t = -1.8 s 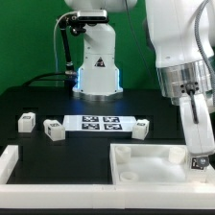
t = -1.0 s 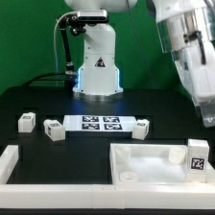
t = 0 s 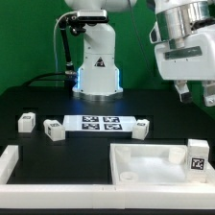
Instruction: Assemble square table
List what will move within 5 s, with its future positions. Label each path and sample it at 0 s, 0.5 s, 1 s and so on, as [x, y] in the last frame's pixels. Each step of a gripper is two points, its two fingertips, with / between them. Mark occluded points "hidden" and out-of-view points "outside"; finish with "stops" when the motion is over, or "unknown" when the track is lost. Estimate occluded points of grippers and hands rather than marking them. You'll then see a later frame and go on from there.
white table leg with marker tags: [141, 129] [141, 129] [141, 129] [141, 129] [141, 129] [141, 129] [141, 129] [140, 129] [140, 129] [139, 119] [138, 110]
gripper: [189, 102]/[207, 104] [180, 110]/[209, 109] [148, 124]/[179, 123] [130, 122]/[158, 121] [128, 118]/[155, 118] [126, 124]/[152, 125] [127, 129]/[151, 132] [132, 130]/[146, 131] [133, 130]/[144, 131] [130, 119]/[142, 120] [130, 110]/[143, 110]

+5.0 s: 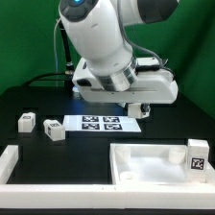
white table leg with marker tags: [138, 110] [137, 108] [135, 105] [137, 110] [135, 125] [133, 140] [132, 149] [131, 154] [130, 156] [128, 157] [128, 157]
gripper: [130, 110]/[143, 110] [125, 85]/[141, 84] [125, 96]/[141, 95] [136, 87]/[154, 86] [122, 104]/[140, 104] [122, 124]/[140, 124] [122, 135]/[140, 136] [123, 142]/[141, 142] [122, 142]/[140, 142] [112, 142]/[150, 143] [111, 142]/[151, 143]

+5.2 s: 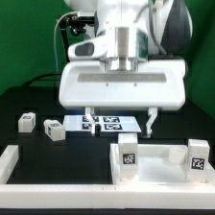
gripper: [100, 138]/[141, 139] [108, 140]/[148, 139] [115, 152]/[155, 151] [123, 151]/[141, 153] [121, 152]/[133, 157] [122, 150]/[127, 155] [112, 145]/[144, 154] [108, 148]/[146, 153] [110, 151]/[137, 154] [118, 151]/[133, 155] [130, 151]/[136, 157]

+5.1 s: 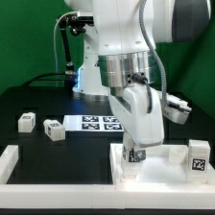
gripper: [134, 152]/[138, 158] [133, 150]/[142, 161] [126, 147]/[157, 155] [119, 149]/[157, 153] [126, 149]/[142, 153] [128, 150]/[134, 155] [130, 149]/[134, 157] [123, 149]/[152, 157] [116, 151]/[156, 153] [124, 151]/[143, 154] [130, 151]/[135, 156]

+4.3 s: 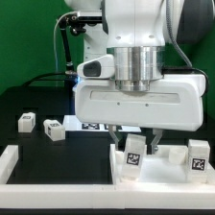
gripper: [122, 151]/[150, 154] [128, 150]/[140, 155] [129, 151]/[132, 156] [120, 150]/[147, 157] [113, 153]/[151, 155] [121, 154]/[143, 156] [124, 153]/[135, 157] [129, 153]/[130, 158] [120, 154]/[143, 161] [115, 155]/[154, 156] [122, 155]/[141, 156]

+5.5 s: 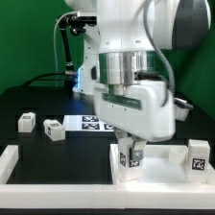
gripper: [125, 154]/[135, 158] [128, 153]/[130, 158] [117, 151]/[148, 157] [108, 154]/[149, 152] [117, 153]/[139, 154] [119, 150]/[128, 155] [122, 148]/[123, 154] [122, 148]/[141, 159] [120, 150]/[157, 157] [121, 154]/[152, 156] [128, 153]/[143, 157]

